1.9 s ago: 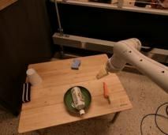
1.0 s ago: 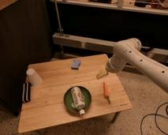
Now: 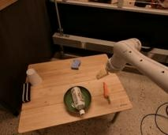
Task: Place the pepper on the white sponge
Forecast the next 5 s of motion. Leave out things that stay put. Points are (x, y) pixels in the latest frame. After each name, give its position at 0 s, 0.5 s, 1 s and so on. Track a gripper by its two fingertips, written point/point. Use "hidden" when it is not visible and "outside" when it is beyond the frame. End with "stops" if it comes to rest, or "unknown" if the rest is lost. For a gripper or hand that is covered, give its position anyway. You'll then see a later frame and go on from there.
orange pepper with green stem: (106, 92) (106, 92) (106, 92) (106, 92) (106, 92) (106, 92) (106, 93) (106, 92) (102, 78) (93, 68) (81, 62)
robot's right gripper: (114, 75)/(98, 79) (115, 75)/(98, 79) (113, 81)/(97, 85) (111, 85)/(96, 87) (110, 88)/(95, 90) (107, 91)/(99, 92) (104, 93)/(103, 93) (105, 89)/(104, 89) (102, 76)/(101, 76) (88, 66)/(87, 66) (76, 61)/(75, 61)

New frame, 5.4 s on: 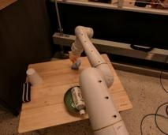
orange pepper with green stem: (73, 59) (73, 59) (74, 60) (79, 64) (87, 68) (89, 69) (87, 67) (83, 65) (78, 62) (77, 62) (76, 63)
robot's right gripper: (73, 61)/(72, 61) (73, 61)/(72, 61) (74, 62)/(73, 62) (80, 66)/(79, 66) (88, 70)/(88, 70) (88, 70)/(87, 70) (86, 68)/(85, 68) (81, 63)/(80, 63) (76, 62)/(76, 62) (76, 62)/(75, 62) (75, 64)/(74, 64)

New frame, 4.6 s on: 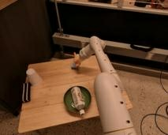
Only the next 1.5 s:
orange pepper with green stem: (77, 62) (76, 63) (76, 64) (75, 65)
robot's right gripper: (76, 63)/(75, 63) (75, 64)/(74, 64) (79, 65)/(70, 64) (81, 65)/(69, 64)

